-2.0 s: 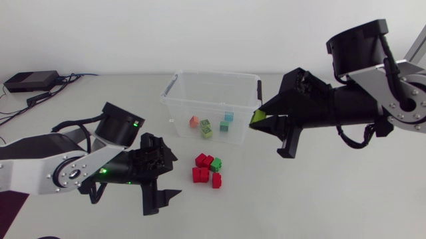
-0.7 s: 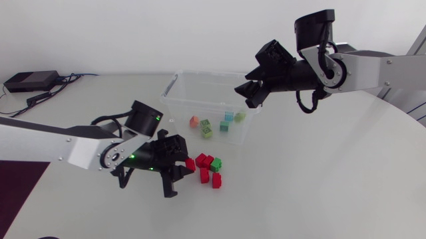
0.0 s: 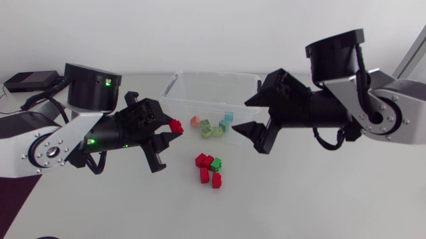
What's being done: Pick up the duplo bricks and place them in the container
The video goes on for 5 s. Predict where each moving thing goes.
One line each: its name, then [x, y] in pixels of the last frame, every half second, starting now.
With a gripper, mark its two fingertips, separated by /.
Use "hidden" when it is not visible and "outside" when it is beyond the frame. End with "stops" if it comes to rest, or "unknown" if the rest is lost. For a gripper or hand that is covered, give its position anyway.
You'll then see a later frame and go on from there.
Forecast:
clear plastic container: [212, 106] [212, 106] [212, 106] [212, 107] [208, 111] [203, 112] [199, 107] stops
red duplo brick: [176, 126] [188, 80] [193, 76] [192, 107] hidden hidden [174, 136] stops
red duplo brick: [216, 180] [216, 180] [216, 180] [216, 180] [217, 185] [221, 185] [225, 173] [226, 109] [217, 78] [213, 106] [212, 121]
lime duplo brick: [217, 131] [217, 131] [217, 131] [217, 132] [216, 133] [210, 135] [205, 127] stops
lime duplo brick: [205, 125] [205, 125] [205, 125] [205, 125] [199, 127] [191, 130] [187, 126] stops
lime duplo brick: [206, 132] [206, 132] [206, 132] [206, 133] [205, 133] [199, 135] [198, 131] stops
orange duplo brick: [195, 121] [195, 121] [195, 121] [194, 124] [192, 134] [188, 141] [185, 137] [185, 135] [185, 135] [185, 135] hidden
green duplo brick: [224, 126] [224, 126] [224, 126] [224, 126] [225, 129] [219, 134] [213, 126] [212, 124] [212, 123] [207, 121] [205, 119]
light blue duplo brick: [229, 117] [229, 117] [229, 117] [228, 116] [227, 118] [226, 128] stops
robot's left gripper: [176, 126]/[181, 137] [188, 80]/[194, 89] [193, 75]/[199, 82] [190, 79]/[203, 96] [180, 92]/[193, 119] [175, 110]/[186, 138] [178, 63]/[193, 94] [167, 91]/[182, 126] [182, 147]/[190, 173] [193, 145]/[203, 168] [196, 149]/[204, 165]
robot's right gripper: [231, 132]/[245, 107] [228, 191]/[233, 163] [222, 199]/[225, 174] [215, 193]/[217, 172] [216, 194]/[217, 185] [222, 195]/[223, 185] [223, 188]/[225, 176] [228, 121]/[232, 110] [212, 83]/[218, 76] [214, 84]/[228, 68] [230, 139]/[243, 116]

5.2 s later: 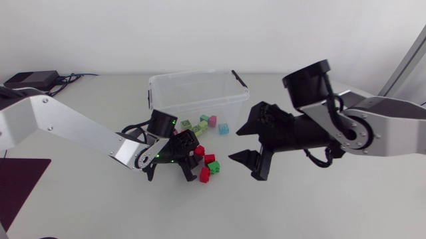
red duplo brick: [199, 151] [199, 154] [199, 155] [199, 155] [199, 155] [199, 154] [197, 153] [196, 154] [198, 153] [200, 156] [191, 146]
green duplo brick: [214, 167] [214, 167] [213, 168] [217, 160] [223, 146] [225, 117] [220, 77] [213, 84] [197, 125] stops
robot's left gripper: [198, 152]/[202, 161] [184, 131]/[188, 139] [174, 112]/[179, 120] [182, 129]/[192, 150] [189, 150]/[200, 171] [194, 148]/[204, 166] [195, 152]/[199, 159] [189, 151]/[196, 164] [190, 149]/[200, 166] [199, 152]/[204, 161] [194, 160]/[196, 166]
robot's right gripper: [229, 162]/[237, 138] [221, 179]/[224, 157] [217, 178]/[218, 160] [215, 178]/[215, 172] [227, 163]/[227, 155] [228, 120]/[230, 112] [218, 85]/[222, 79] [211, 89]/[220, 79] [227, 105]/[244, 83] [235, 155]/[248, 128] [223, 173]/[230, 150]

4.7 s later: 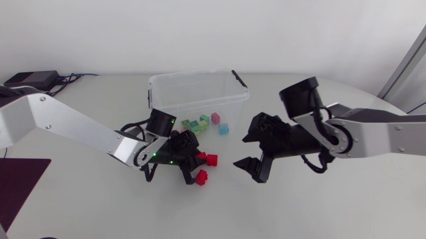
red duplo brick: [201, 158] [184, 139] [170, 94] [173, 87] [175, 86] [175, 86] [173, 112] [177, 125] [181, 125] stops
red duplo brick: [212, 160] [212, 160] [212, 160] [208, 162] [207, 161] [202, 169] hidden [214, 109] [212, 77] [214, 123] [216, 129]
robot's left gripper: [203, 158]/[206, 165] [189, 146]/[191, 152] [170, 96]/[175, 102] [177, 90]/[181, 94] [177, 89]/[182, 93] [177, 89]/[181, 93] [174, 89]/[183, 96] [157, 64]/[176, 81] [180, 141]/[188, 169] [194, 167]/[195, 195] [202, 168]/[199, 195]
robot's right gripper: [233, 168]/[243, 143] [216, 168]/[222, 146] [211, 170]/[215, 152] [214, 173]/[214, 169] [209, 178]/[215, 162] [206, 168]/[215, 156] [210, 170]/[213, 165] [216, 138]/[220, 133] [211, 83]/[216, 79] [203, 87]/[217, 76] [219, 96]/[239, 78]

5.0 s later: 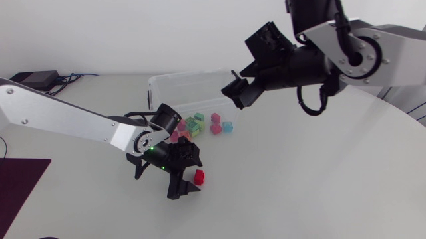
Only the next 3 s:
red duplo brick: [199, 177] [194, 142] [188, 107] [183, 72] [185, 87] [187, 103] [189, 116]
robot's left gripper: [202, 168]/[199, 195] [198, 180]/[197, 189] [190, 103]/[192, 113] [182, 71]/[188, 78] [163, 67]/[181, 84] [109, 57]/[139, 77] [32, 64]/[80, 79]
robot's right gripper: [219, 96]/[239, 78] [248, 126]/[268, 107] [263, 136]/[283, 118] [273, 142]/[294, 124] [297, 136]/[329, 117] [324, 145]/[362, 131] [336, 152]/[379, 141]

